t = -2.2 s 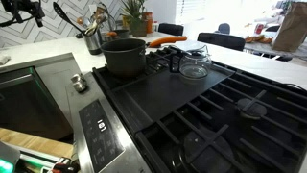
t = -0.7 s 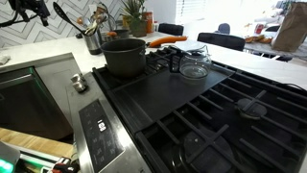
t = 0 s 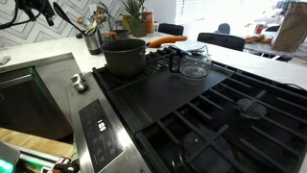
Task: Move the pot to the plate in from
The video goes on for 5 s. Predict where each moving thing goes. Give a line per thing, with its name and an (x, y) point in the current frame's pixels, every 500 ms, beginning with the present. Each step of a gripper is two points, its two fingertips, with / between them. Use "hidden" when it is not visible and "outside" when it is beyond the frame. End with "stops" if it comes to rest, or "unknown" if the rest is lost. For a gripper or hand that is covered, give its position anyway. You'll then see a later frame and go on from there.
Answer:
dark saucepan with orange handle: (128, 56) (128, 56) (128, 56) (128, 56) (128, 56) (128, 56) (128, 56) (128, 56) (127, 56) (128, 55) (132, 46)
gripper: (52, 26)/(35, 22) (64, 27)/(49, 24) (78, 28)/(62, 27) (82, 28)/(65, 27) (87, 27)/(71, 29) (98, 32)/(82, 35) (108, 41)/(92, 43) (110, 52)/(98, 53) (108, 57)/(106, 57) (109, 55)/(108, 55) (116, 40)/(115, 40)

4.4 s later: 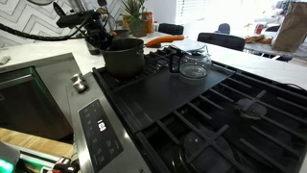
dark saucepan with orange handle: (127, 56) (131, 48) (135, 39) (142, 36) (151, 37) (160, 38) (163, 39) (164, 42) stops
gripper: (108, 56)/(108, 56) (115, 43)/(114, 43) (118, 38)/(117, 39) (119, 43)/(118, 44) (129, 38)/(128, 39) (140, 39)/(139, 40) (145, 41)/(144, 42) (146, 44)/(145, 44) (148, 44)/(145, 44) (151, 30)/(138, 34) (135, 19)/(118, 22)

